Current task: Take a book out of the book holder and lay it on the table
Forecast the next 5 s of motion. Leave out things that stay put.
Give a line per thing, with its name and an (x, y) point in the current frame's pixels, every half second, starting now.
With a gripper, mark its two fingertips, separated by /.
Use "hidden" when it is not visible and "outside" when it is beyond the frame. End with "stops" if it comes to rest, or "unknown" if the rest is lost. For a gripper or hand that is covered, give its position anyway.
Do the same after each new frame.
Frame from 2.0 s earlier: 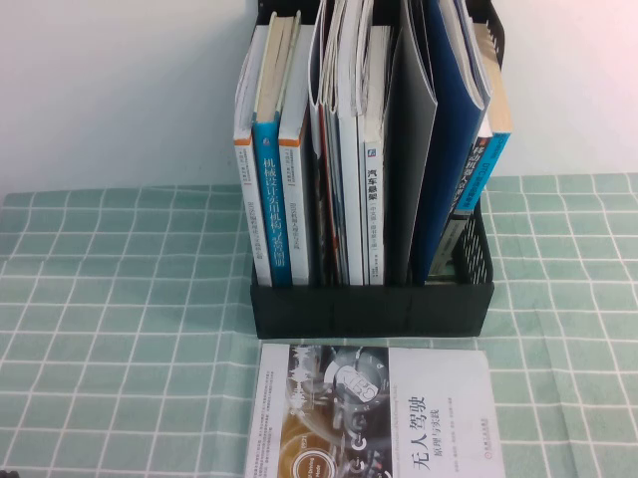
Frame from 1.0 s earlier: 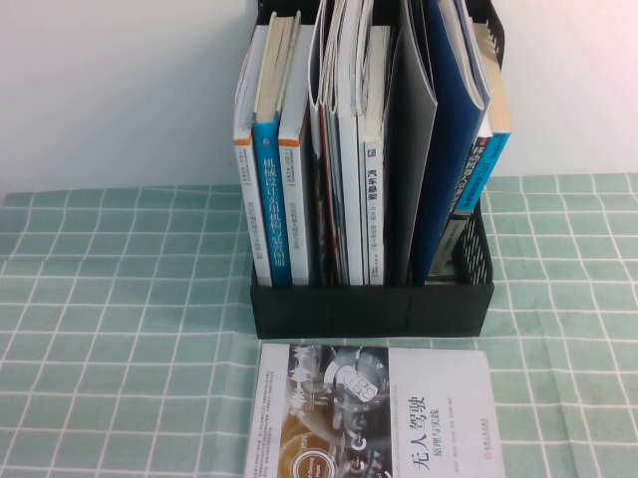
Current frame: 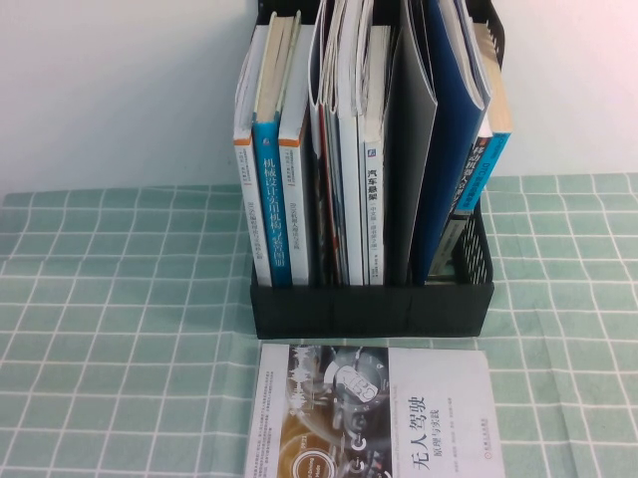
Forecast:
blue and gray book: (475, 154) (475, 154) (473, 155) (471, 156) (454, 161) (447, 161) (448, 161) (454, 161) (467, 155) (483, 148) (478, 150)
dark blue folder: (446, 129) (446, 129) (442, 130) (438, 131) (419, 134) (410, 134) (408, 134) (408, 134) (412, 134) (421, 132) (427, 132)
robot's left gripper: outside (132, 239)/(132, 239) (455, 222)/(455, 222) (545, 139)/(545, 139) (491, 129)/(491, 129) (477, 131)/(477, 131) (475, 132)/(475, 132) (476, 131)/(476, 131) (477, 125)/(477, 125) (471, 67)/(471, 67) (505, 91)/(505, 91)
robot's right gripper: outside outside outside outside (616, 196)/(618, 194) (492, 202)/(519, 183) (437, 173)/(462, 155) (443, 176)/(473, 159) (446, 200)/(475, 187) (462, 196)/(485, 187) (460, 195)/(479, 187)

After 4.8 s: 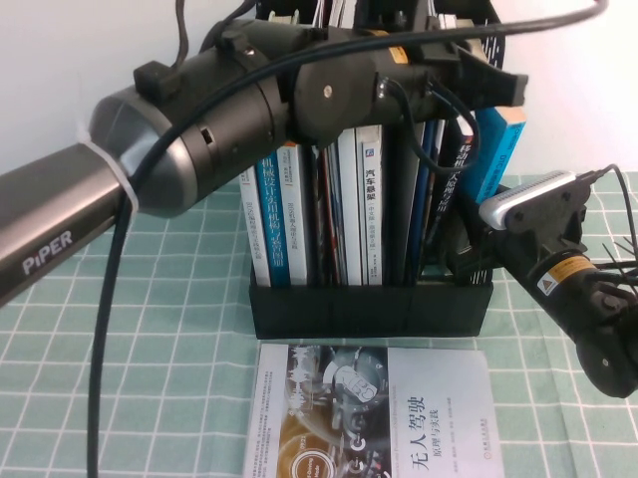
blue and gray book: (480, 148) (476, 151) (481, 119) (486, 87) (478, 93) (417, 249) (355, 404) (355, 310) (362, 336) (369, 363) (375, 398)
dark blue folder: (425, 132) (431, 132) (443, 134) (456, 135) (467, 135) stops
robot's left gripper: (483, 79)/(483, 79) (505, 92)/(505, 92) (497, 80)/(498, 80) outside (283, 31)/(284, 32) (273, 183)/(273, 183) (261, 176)/(261, 176) (262, 169)/(262, 169) (262, 172)/(262, 172) (263, 166)/(263, 166) (266, 168)/(266, 168)
robot's right gripper: (460, 197)/(480, 188) (462, 185)/(481, 176) (491, 96)/(512, 86) outside (512, 90)/(532, 53) (411, 271)/(414, 242) (367, 377)/(363, 346) (362, 310)/(362, 284) (364, 385)/(361, 359) (376, 423)/(373, 397) (359, 457)/(357, 410)

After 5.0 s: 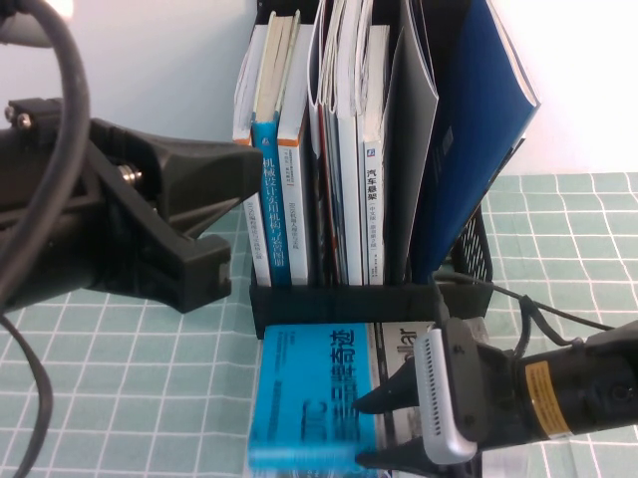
blue and gray book: (375, 398) (378, 414) (381, 426) stops
robot's left gripper: (266, 168)/(266, 168) (260, 165)/(260, 165) (9, 177)/(9, 177) (151, 292)/(151, 292) (164, 372)/(164, 372) (165, 373)/(165, 373) (162, 405)/(162, 405) (58, 424)/(58, 424) (21, 439)/(21, 439) outside outside
robot's right gripper: (359, 457)/(357, 410) (322, 336)/(322, 320) outside outside outside outside outside stops

